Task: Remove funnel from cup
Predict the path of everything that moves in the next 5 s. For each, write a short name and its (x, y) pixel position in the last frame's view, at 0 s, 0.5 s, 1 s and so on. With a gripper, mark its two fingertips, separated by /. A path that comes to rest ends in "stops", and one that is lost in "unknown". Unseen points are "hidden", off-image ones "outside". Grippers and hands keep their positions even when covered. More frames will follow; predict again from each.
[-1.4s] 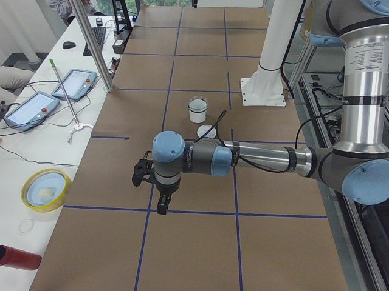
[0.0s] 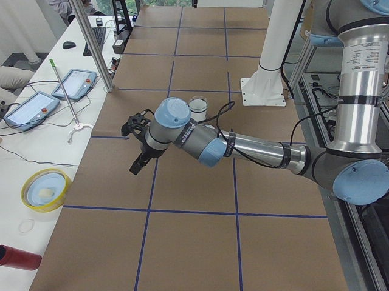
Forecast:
clear funnel: (198, 104) (198, 104) (198, 104) (198, 104) (198, 104) (198, 104) (195, 98) (191, 91) (166, 92) (136, 96) (127, 103)
robot's left gripper: (136, 171)/(151, 154) (153, 148)/(164, 132) (173, 116)/(177, 101) (191, 98)/(191, 87) (197, 101)/(196, 93) (199, 100)/(198, 96) (199, 94)/(199, 94) (189, 81)/(189, 81) (162, 75)/(162, 74) (132, 87)/(132, 86) (122, 97)/(122, 96)

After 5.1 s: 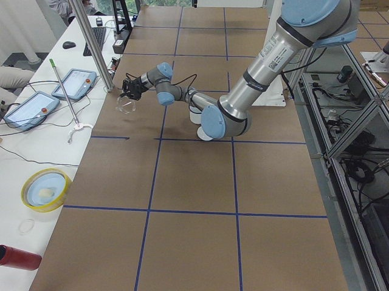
clear funnel: (126, 105) (129, 109) (132, 111) stops
robot's left gripper: (124, 100)/(124, 99) (129, 103)/(128, 101) (137, 98)/(131, 86) (155, 94)/(153, 79) (182, 111)/(185, 96) (203, 125)/(205, 111) (206, 136)/(206, 123) (206, 135)/(207, 122) (208, 134)/(208, 124) stops

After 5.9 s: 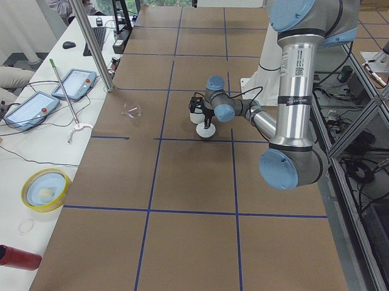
white round lid: (205, 130) (203, 119) (201, 108) (199, 102) (199, 104) stops
robot's left gripper: (207, 122)/(207, 117) (209, 104)/(209, 98) (201, 97)/(201, 93) (200, 101)/(200, 97) (199, 102)/(199, 98) (199, 103)/(199, 99) (199, 104)/(199, 99) (199, 104)/(199, 100) (199, 105)/(199, 97) (184, 112)/(188, 100) (174, 157)/(179, 140)

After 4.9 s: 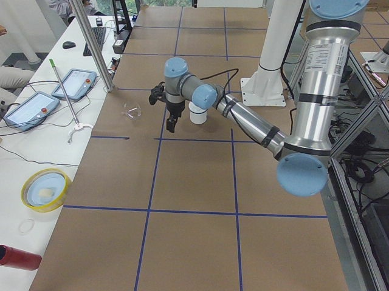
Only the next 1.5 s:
robot's left gripper: (172, 139)/(179, 124) (180, 197)/(181, 177) (184, 210)/(184, 189) (183, 209)/(183, 187)

